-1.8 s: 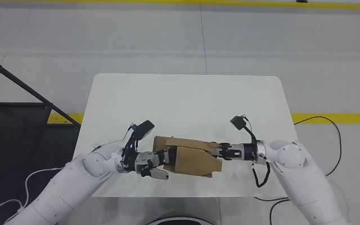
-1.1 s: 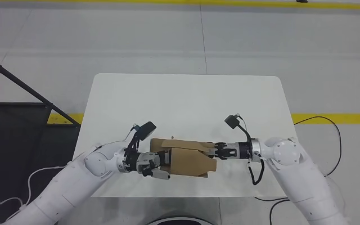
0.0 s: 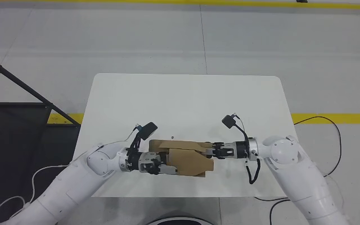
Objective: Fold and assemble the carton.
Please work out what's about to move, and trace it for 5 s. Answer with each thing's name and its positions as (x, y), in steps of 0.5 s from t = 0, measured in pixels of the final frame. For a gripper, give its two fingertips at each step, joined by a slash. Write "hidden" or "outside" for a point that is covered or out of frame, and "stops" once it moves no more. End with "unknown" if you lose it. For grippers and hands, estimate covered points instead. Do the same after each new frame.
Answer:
brown cardboard carton: (181, 158) (181, 158) (181, 159) (180, 157) (179, 149) (178, 145) (182, 151) (181, 152) (178, 145) (173, 145) (172, 152)
robot's left gripper: (181, 156)/(174, 172) (182, 160)/(178, 167) (183, 160)/(179, 167) (180, 161)/(180, 161) (177, 151)/(177, 151) (175, 147)/(175, 148) (179, 151)/(178, 151) (176, 150)/(176, 151) (174, 142)/(174, 142) (166, 142)/(166, 142) (166, 148)/(166, 148)
robot's right gripper: (200, 151)/(200, 151) (199, 151)/(199, 151) (199, 151)/(199, 151) (199, 151)/(200, 149) (220, 141)/(218, 133) (225, 140)/(221, 131) (227, 149)/(224, 129) (224, 158)/(226, 129) (220, 166)/(224, 130) (216, 169)/(225, 128) (208, 173)/(219, 127)

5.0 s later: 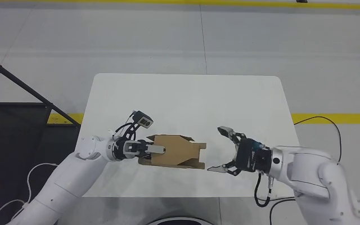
robot's right gripper: (208, 173)/(219, 127) (198, 172)/(210, 125) (191, 174)/(201, 131) (190, 162)/(197, 135) (189, 163)/(196, 134) (187, 164)/(195, 132) (183, 167)/(188, 142) (182, 166)/(186, 144) (181, 163)/(185, 146) (178, 164)/(181, 148) (171, 164)/(174, 149)

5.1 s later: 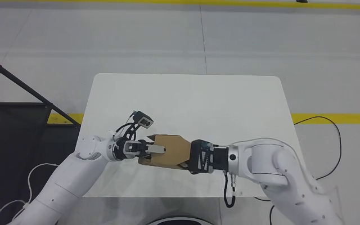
robot's right gripper: (171, 163)/(173, 149) (168, 165)/(170, 149) (171, 164)/(173, 148) (181, 162)/(184, 146) (190, 160)/(194, 144) (188, 155)/(192, 139) (178, 161)/(182, 145) (172, 162)/(175, 146) (172, 164)/(174, 146) (187, 160)/(191, 142) (206, 147)/(213, 129)

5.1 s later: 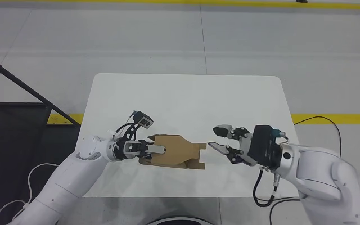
robot's right gripper: (207, 148)/(214, 126) (207, 168)/(221, 117) (201, 150)/(222, 106) (195, 154)/(215, 111) (198, 156)/(217, 114) (193, 162)/(209, 120) (186, 161)/(201, 119) (180, 162)/(195, 120) (176, 161)/(190, 120) (178, 160)/(193, 119) (193, 153)/(212, 113)

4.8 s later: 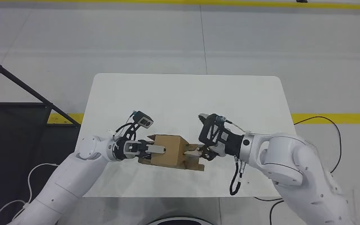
robot's right gripper: (185, 156)/(201, 116) (212, 156)/(232, 120) (209, 168)/(225, 134) (196, 162)/(211, 127) (191, 160)/(207, 122) (189, 160)/(205, 122) (204, 153)/(220, 121) (207, 153)/(219, 122) (211, 153)/(215, 127) (210, 157)/(207, 135) (207, 161)/(200, 139)

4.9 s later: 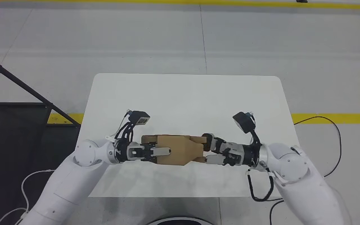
brown cardboard carton: (174, 150) (173, 150) (173, 150) (171, 150) (170, 149) (171, 149) (172, 149) (170, 149) (170, 148) (168, 148) (167, 149)
robot's right gripper: (207, 161)/(200, 139) (201, 157)/(197, 142) (198, 151)/(196, 143) (197, 151)/(195, 145) (192, 152)/(190, 146) (197, 150)/(192, 141) (198, 154)/(192, 145) (194, 153)/(188, 145) (195, 149)/(191, 143) (192, 150)/(188, 144) (188, 152)/(186, 145)

